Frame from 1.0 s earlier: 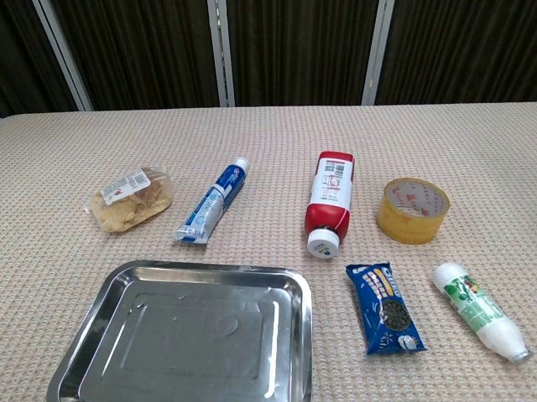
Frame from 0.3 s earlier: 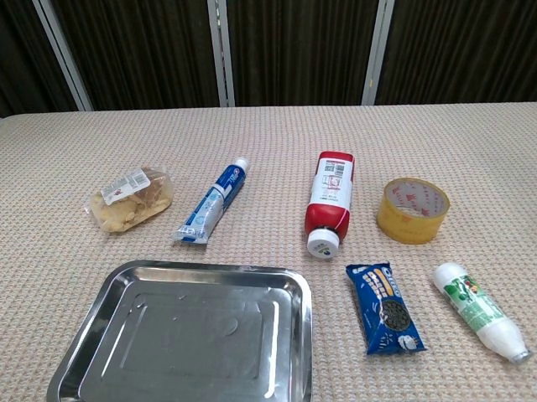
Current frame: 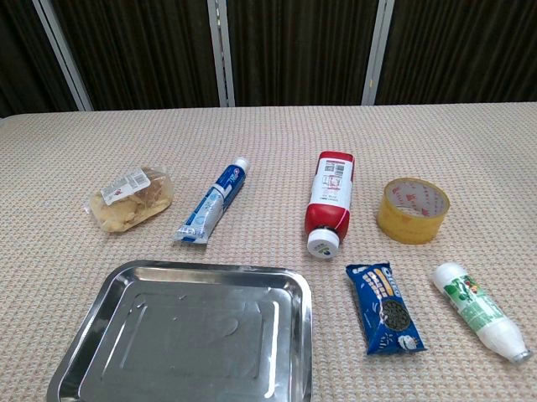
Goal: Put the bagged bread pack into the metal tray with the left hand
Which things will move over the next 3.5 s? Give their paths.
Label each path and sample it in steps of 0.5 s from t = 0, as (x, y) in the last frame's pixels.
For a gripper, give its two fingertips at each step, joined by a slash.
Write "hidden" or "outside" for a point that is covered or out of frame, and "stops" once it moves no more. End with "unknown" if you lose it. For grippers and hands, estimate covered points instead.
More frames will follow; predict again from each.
bagged bread pack: (131, 199) (131, 199) (131, 199) (138, 194) (144, 182) (148, 213) (168, 303) (175, 339)
left gripper: outside (18, 152)/(0, 224) (118, 146)/(81, 219) (151, 160)/(120, 221) (153, 152)/(129, 210) (164, 156)/(125, 236) (193, 191)/(133, 300) (98, 149)/(54, 268)

